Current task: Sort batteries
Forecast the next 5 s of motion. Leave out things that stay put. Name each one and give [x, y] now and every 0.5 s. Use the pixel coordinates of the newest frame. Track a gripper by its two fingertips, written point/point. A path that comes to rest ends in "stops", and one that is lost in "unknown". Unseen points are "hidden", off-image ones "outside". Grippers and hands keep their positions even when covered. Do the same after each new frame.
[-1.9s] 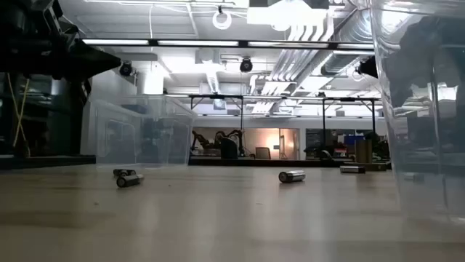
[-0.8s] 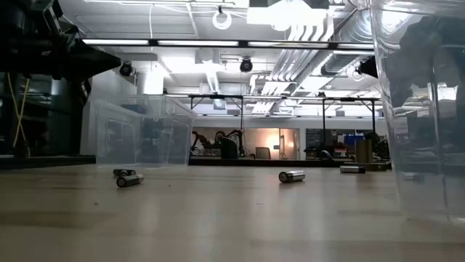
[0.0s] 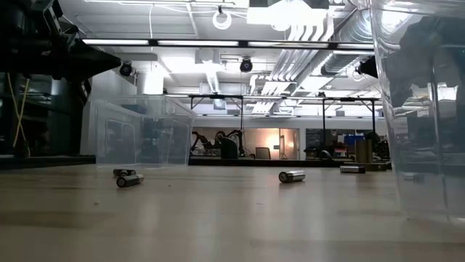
clear plastic bin: [432, 109] [432, 109] [432, 109] [432, 109] [432, 109] [431, 109] [425, 106] [385, 69] [299, 79] [269, 108] [279, 128]
robot's right gripper: [362, 69]/[362, 69] [362, 69]/[362, 69] [362, 69]/[362, 69] outside outside outside outside/[424, 45] [374, 15]/[371, 17] [277, 61]/[277, 61] [266, 89]/[270, 92] [272, 40]/[277, 44]

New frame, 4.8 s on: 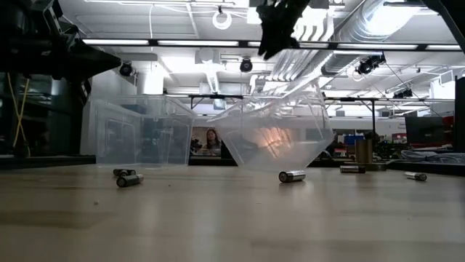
clear plastic bin: [275, 127] [285, 130] [295, 132] [294, 133] stops
black and silver battery: [352, 170] [352, 170] [352, 170] [358, 170] [369, 171] [377, 172] [382, 173] [387, 174] [388, 155] [367, 117] [291, 90]
slim silver battery: [416, 176] [416, 176] [416, 176] [416, 176] [416, 176] [416, 176] [416, 176] [416, 176] [422, 176] [433, 176] [450, 176]
robot's right gripper: [260, 56]/[265, 60] [303, 36]/[305, 44] [310, 96]/[311, 96] [285, 104]/[285, 104] [234, 61]/[234, 61] [341, 17]/[341, 17] [400, 137]/[396, 139] [395, 168]/[386, 166] [405, 185]/[400, 183] [363, 91]/[362, 92] [291, 77]/[294, 79]

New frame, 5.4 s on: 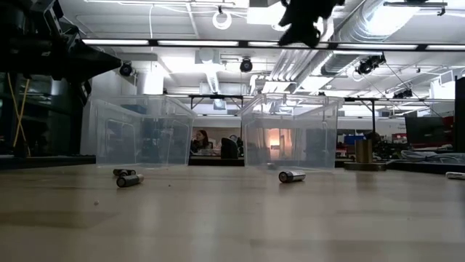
black and silver battery: [272, 167] [261, 167] stops
black and silver battery: [292, 176] [292, 176] [294, 176] [244, 60] [281, 98] [295, 161] [301, 168] stops
robot's right gripper: [281, 26]/[280, 44] [303, 125]/[281, 126] [308, 186]/[287, 182] [245, 62]/[244, 62] [281, 74]/[282, 75] [344, 51]/[347, 61] outside outside [375, 89]/[376, 89] [290, 68]/[296, 73] [360, 83]/[372, 84]

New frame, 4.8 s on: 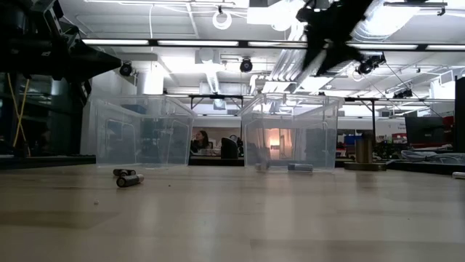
slim silver battery: [464, 175] [464, 175] [464, 175] [464, 175] [464, 175] hidden hidden hidden [278, 69] [279, 95] [284, 123]
robot's left gripper: [119, 64]/[119, 64] [119, 64]/[119, 64] [119, 64]/[119, 64] [119, 64]/[119, 64] [119, 64]/[119, 64] [119, 64]/[119, 64] [119, 64]/[119, 64] [119, 64]/[119, 64] [119, 64]/[119, 64] [119, 63]/[119, 63] [120, 21]/[120, 21]
robot's right gripper: [302, 72]/[312, 79] [417, 109]/[431, 105] [429, 151]/[443, 146] [450, 167]/[456, 159] outside outside outside outside [275, 71]/[275, 71] [270, 83]/[277, 85] [270, 30]/[281, 38]

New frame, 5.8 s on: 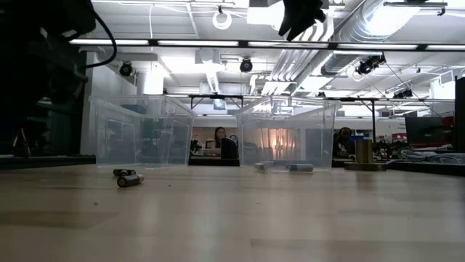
copper-tipped battery: hidden hidden hidden [99, 90] [147, 93] [163, 165] stops
robot's left gripper: outside/[5, 140] outside outside [138, 28]/[140, 25] [148, 60]/[155, 55] [119, 69]/[111, 54] [138, 149]/[112, 152] [120, 194]/[103, 196] [164, 76]/[164, 76] [161, 83]/[162, 83] [154, 73]/[148, 67]

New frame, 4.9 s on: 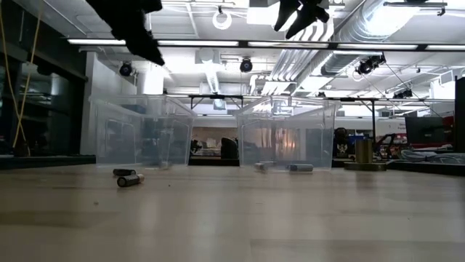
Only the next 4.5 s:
black battery: [124, 172] [122, 172] [119, 172] [127, 146] [144, 102] [153, 88] [151, 118] [150, 147] [149, 165] [149, 165]
robot's left gripper: [162, 65]/[160, 58] [144, 138]/[127, 140] [123, 188]/[104, 190] [142, 100]/[141, 99] [159, 56]/[159, 56] [156, 71]/[160, 71] [168, 40]/[166, 27] [162, 70]/[146, 68] [163, 67]/[139, 71] [155, 127]/[119, 138]
robot's right gripper: [276, 31]/[286, 38] [276, 31]/[286, 38] [276, 31]/[286, 38] [276, 31]/[286, 38] [276, 31]/[286, 38] [276, 31]/[286, 38] [276, 31]/[286, 38] [276, 30]/[286, 38] [278, 23]/[288, 36] [291, 11]/[302, 27]

